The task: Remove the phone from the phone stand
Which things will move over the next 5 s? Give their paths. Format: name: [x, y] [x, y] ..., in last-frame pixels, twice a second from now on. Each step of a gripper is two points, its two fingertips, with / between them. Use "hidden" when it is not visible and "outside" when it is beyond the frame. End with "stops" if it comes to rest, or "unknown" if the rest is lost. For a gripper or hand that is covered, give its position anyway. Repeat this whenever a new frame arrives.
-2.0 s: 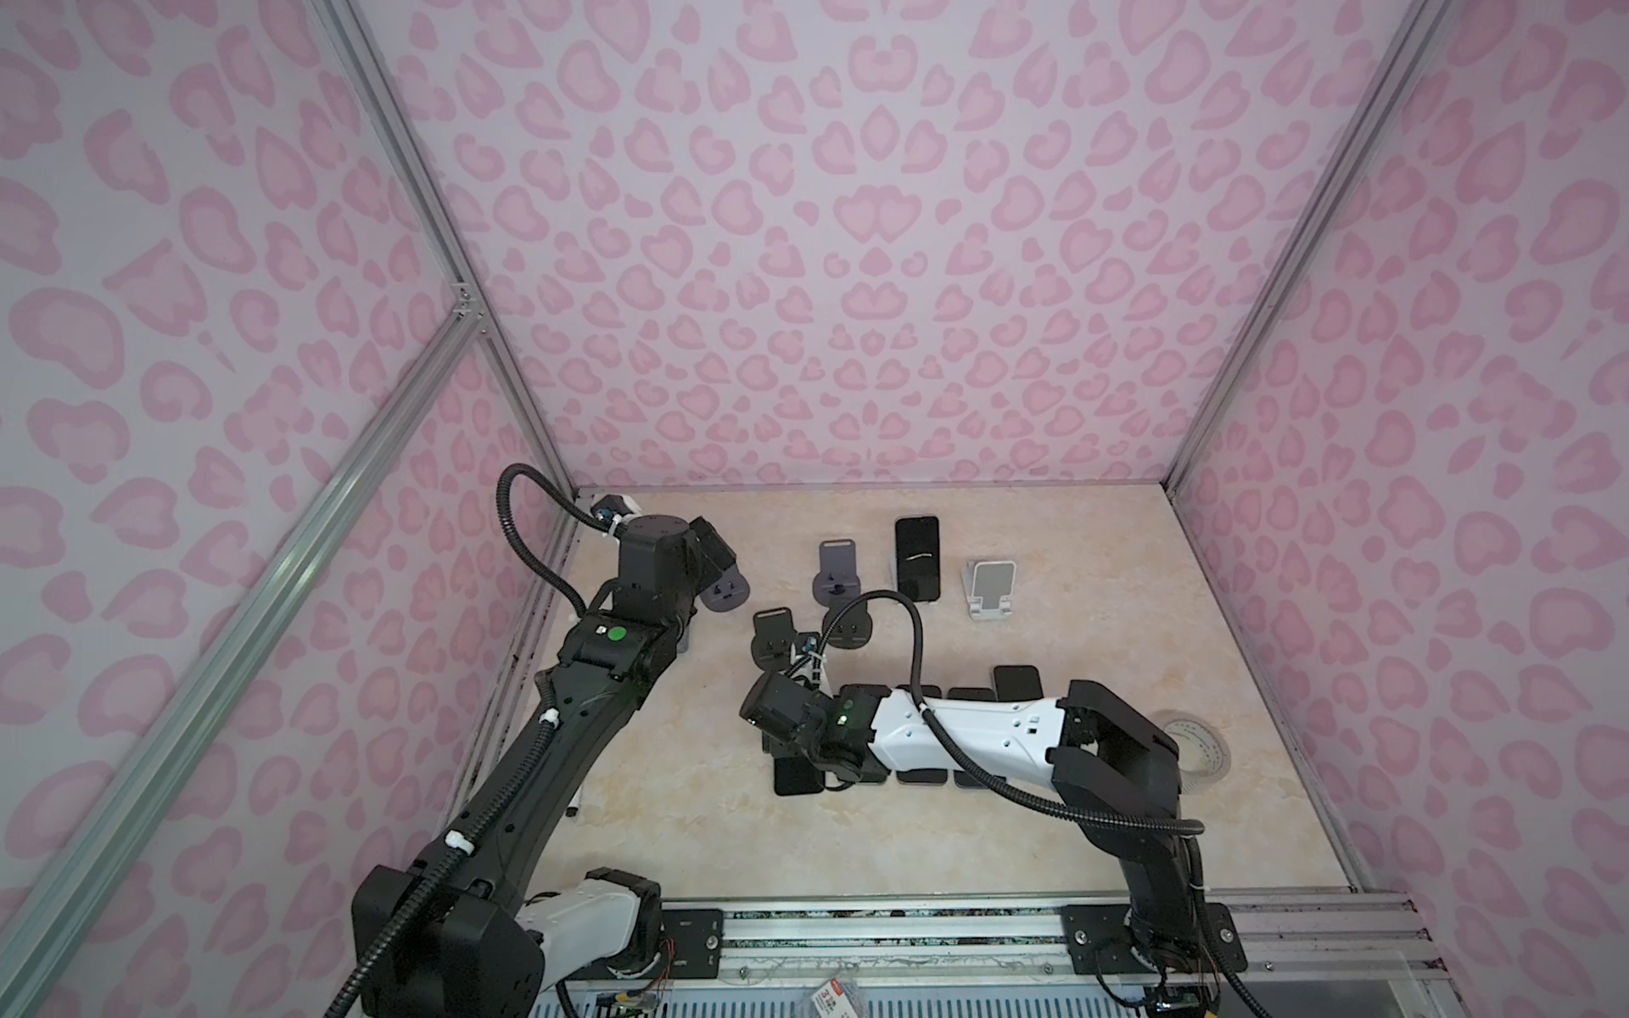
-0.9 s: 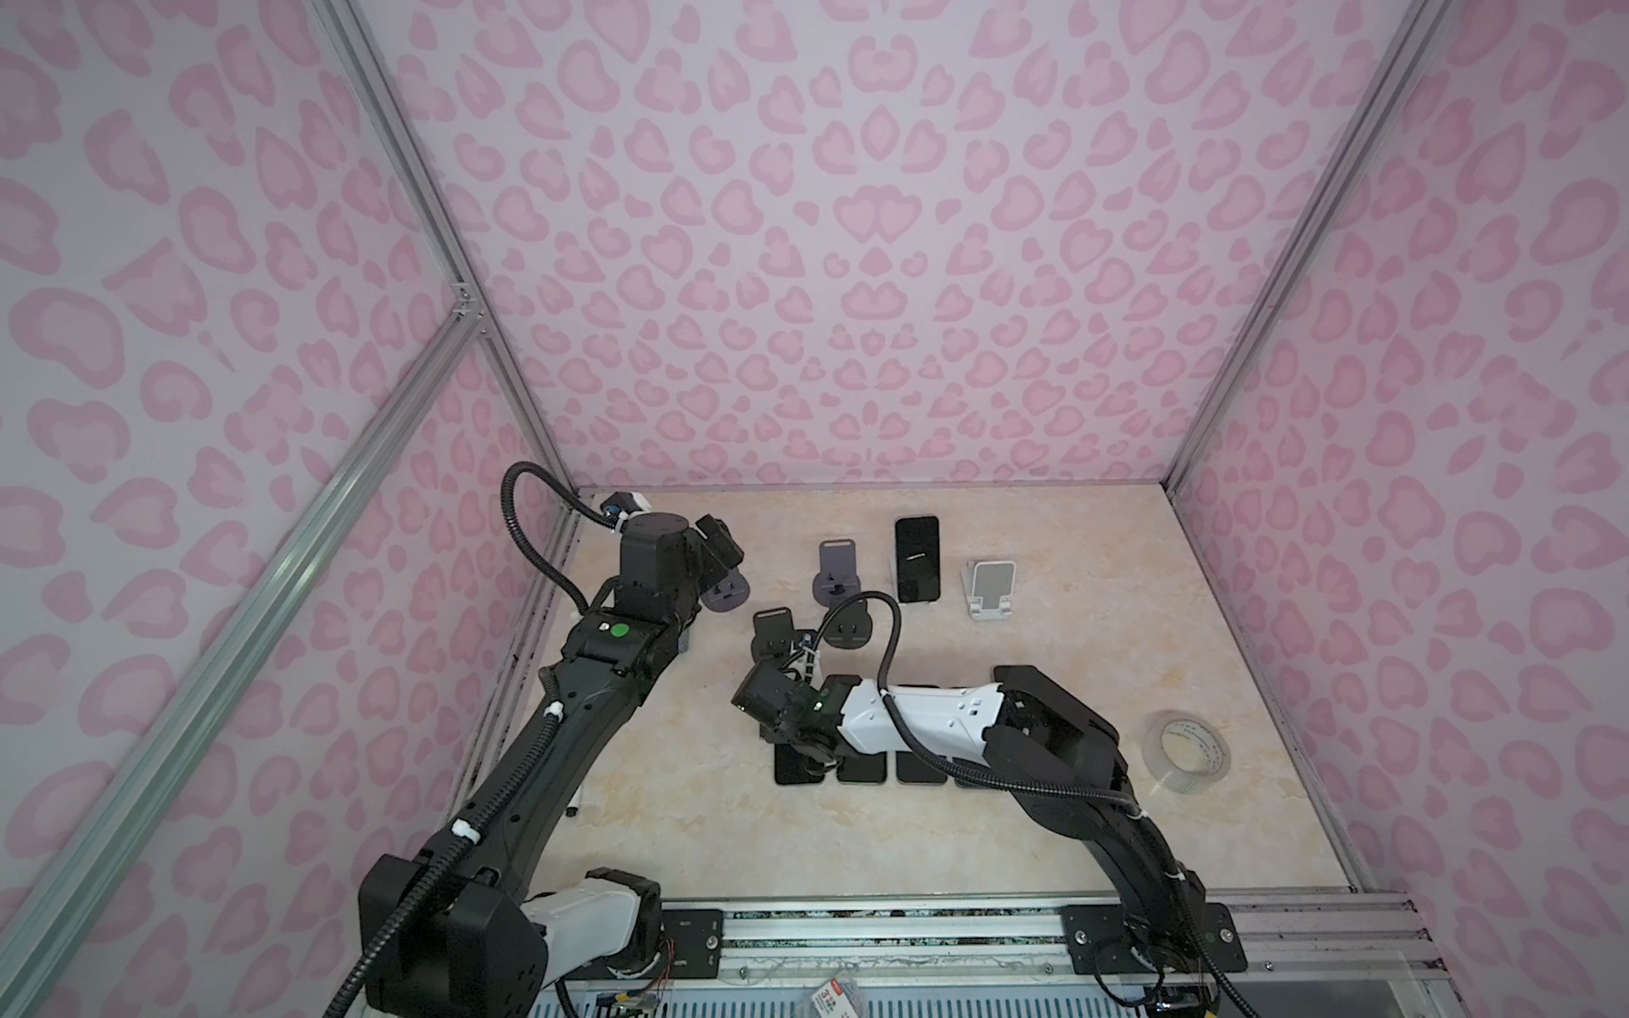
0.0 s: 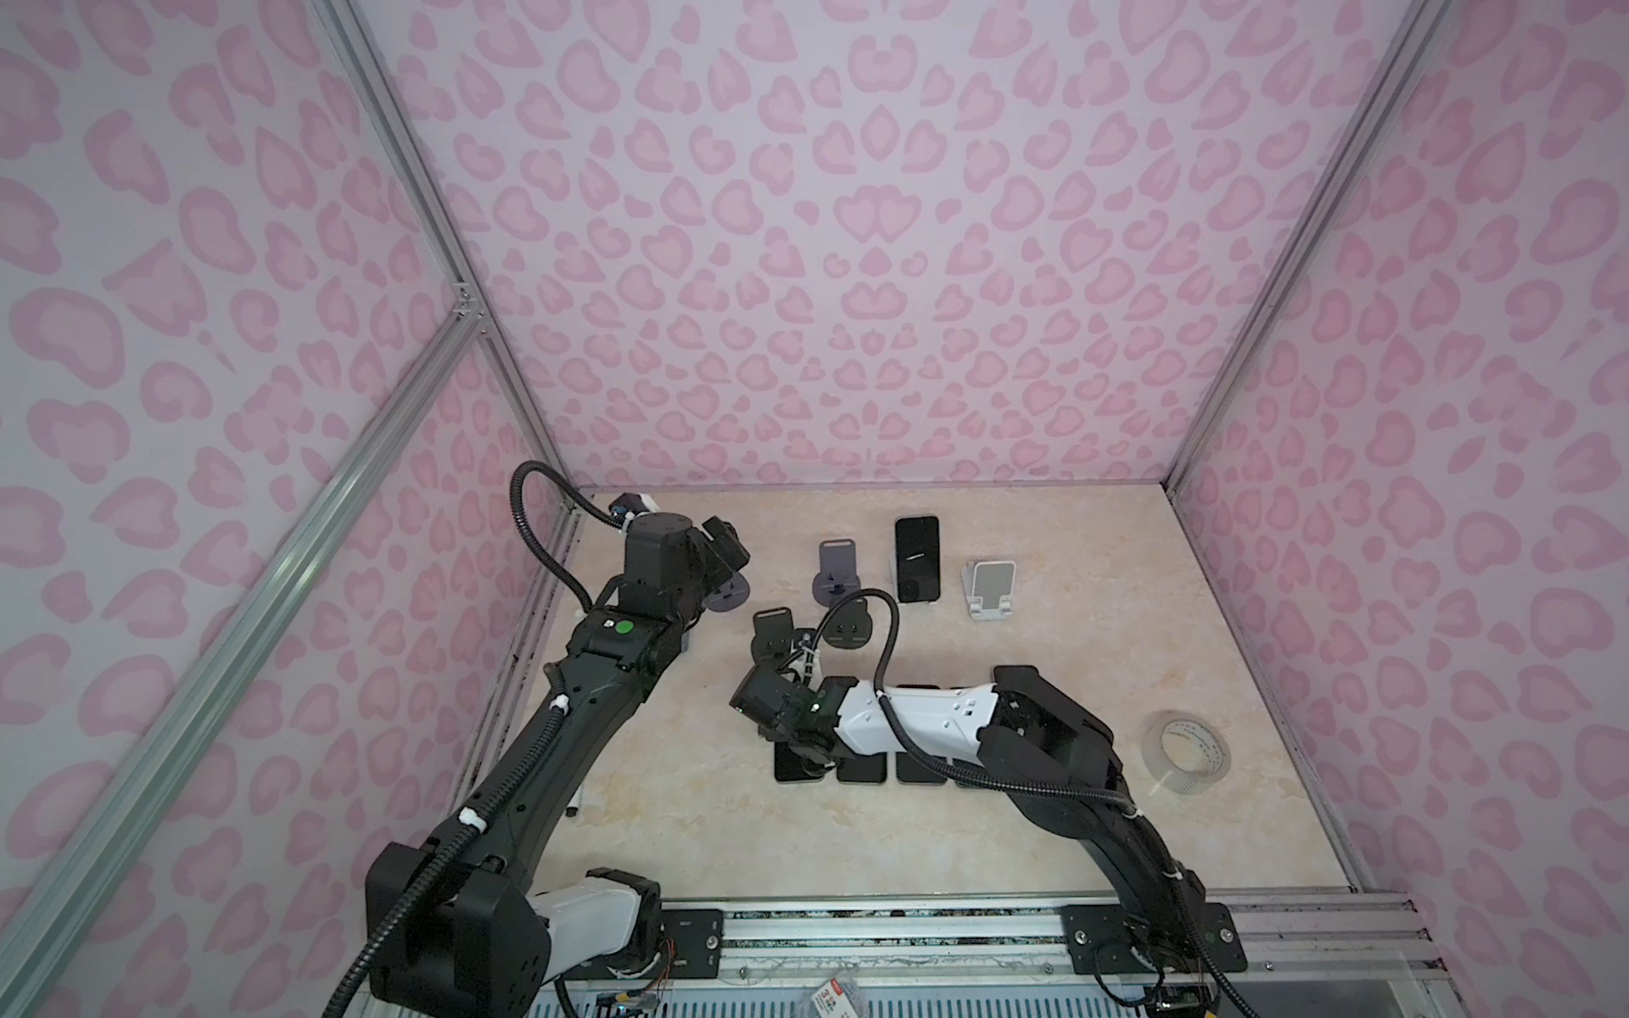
black phone: [916, 557] [916, 557] [916, 557] [916, 557] [916, 557] [916, 557] [916, 557] [918, 553] [941, 571] [980, 599] [1069, 643]
robot's left gripper: [681, 564]/[730, 527] [703, 563]/[751, 529] [787, 566]/[839, 545] [800, 574]/[854, 556] [804, 575]/[857, 556] [807, 571]/[860, 553] [808, 570]/[861, 552] [808, 569]/[861, 551] [807, 568]/[859, 550] [805, 566]/[857, 548] [824, 572]/[876, 557]
robot's right gripper: [774, 702]/[823, 702] [781, 679]/[842, 669] [899, 628]/[962, 622] [920, 577]/[983, 575] [897, 523]/[958, 521] [889, 530]/[946, 526] [892, 533]/[935, 530] [896, 527]/[938, 523] [905, 529]/[949, 524] [957, 569]/[1005, 565] [1061, 613]/[1115, 620]

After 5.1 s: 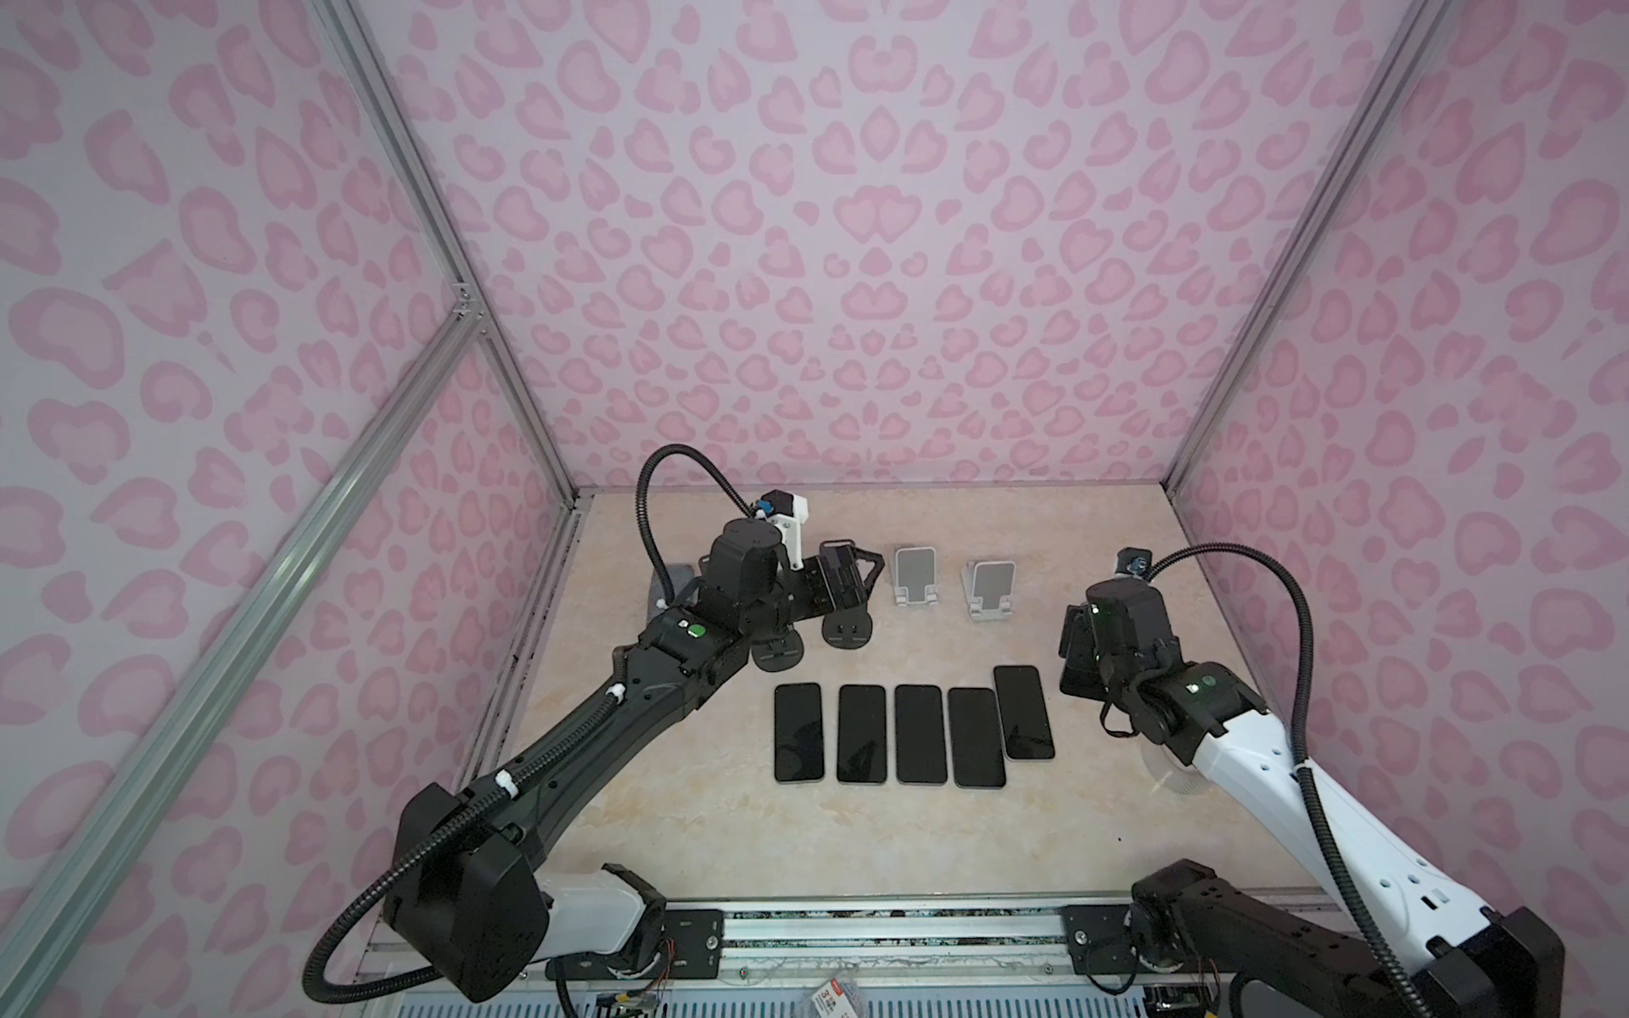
black phone: [1087, 652] [1102, 682] [1097, 690] [1087, 708] [1089, 713] [1082, 702] stops
robot's left gripper: [830, 575]/[883, 561] [862, 591]/[915, 584] [861, 590]/[914, 584] [861, 591]/[914, 585] [861, 592]/[914, 586] [860, 591]/[913, 586] [861, 587]/[914, 582] [857, 585]/[912, 581] [811, 536]/[875, 540] [661, 626]/[739, 626] [594, 642]/[663, 625]
robot's right gripper: [1075, 615]/[1130, 624] [1086, 645]/[1138, 654] [1076, 654]/[1126, 662] [1063, 670]/[1111, 676] [1064, 681]/[1111, 688] [1055, 673]/[1102, 681] [1048, 668]/[1098, 675] [1046, 670]/[1100, 678] [1065, 605]/[1133, 621] [1075, 622]/[1149, 629] [1109, 595]/[1182, 606]

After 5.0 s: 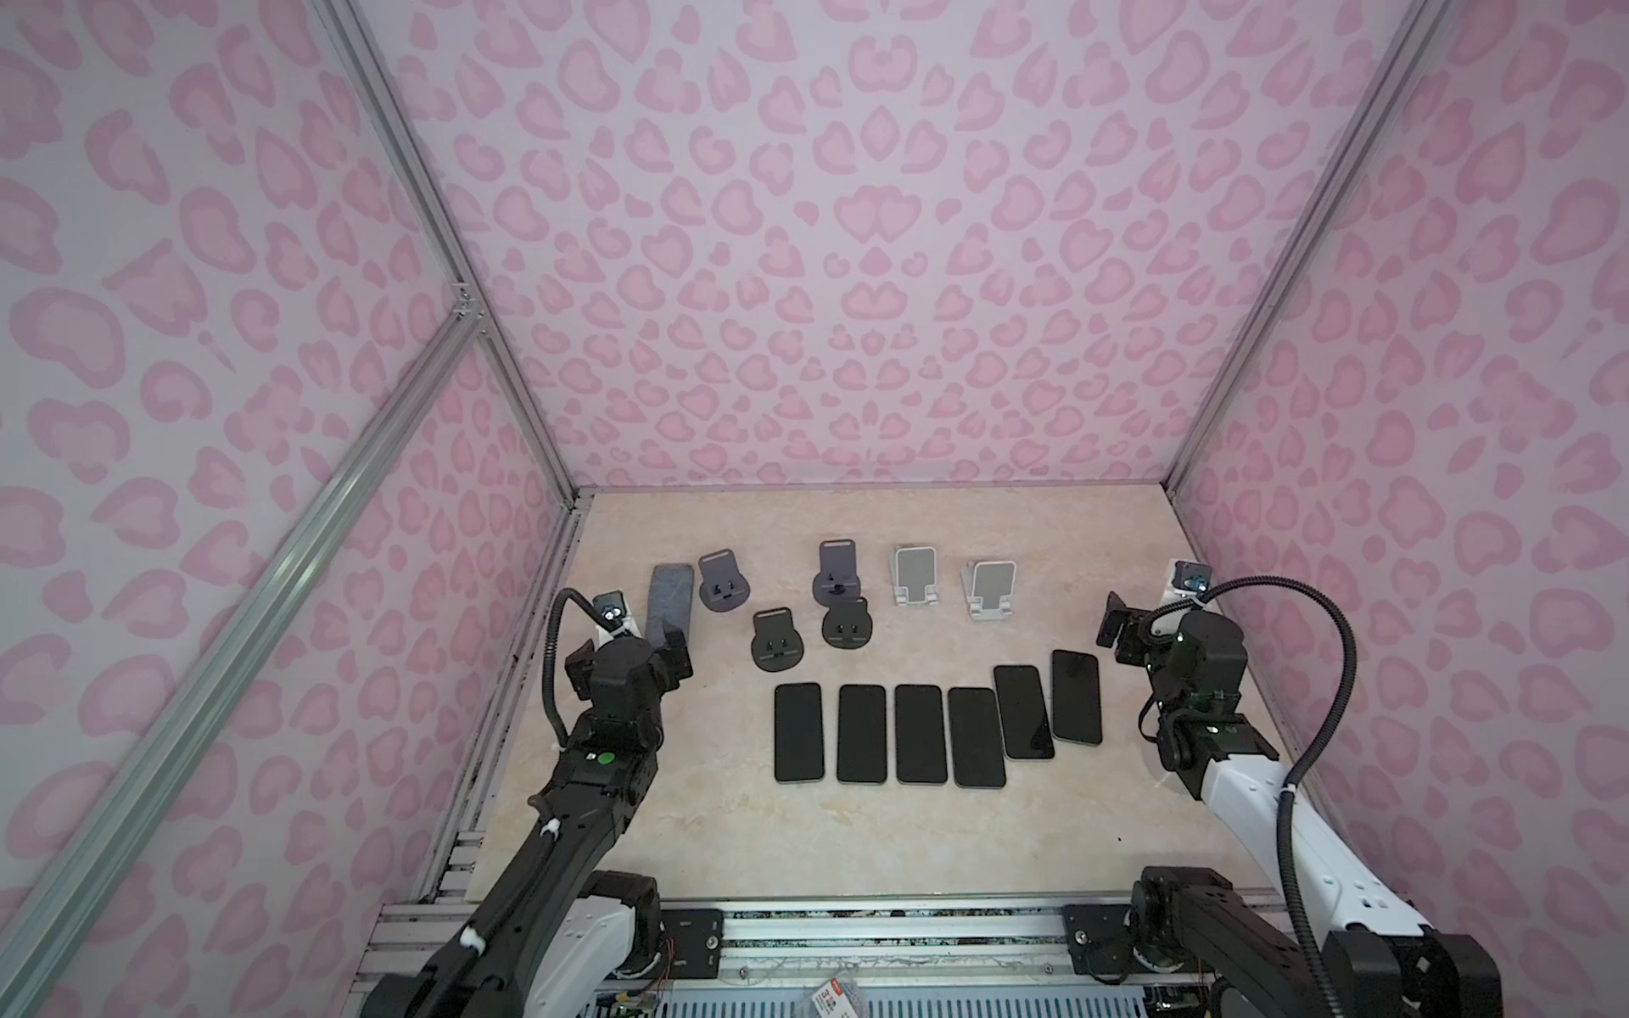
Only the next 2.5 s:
robot's left gripper: [594, 642]/[663, 625] [624, 646]/[688, 638] [623, 623]/[685, 617] stops
robot's right gripper: [1109, 595]/[1182, 606] [1072, 634]/[1136, 636] [1088, 608]/[1154, 621] stops

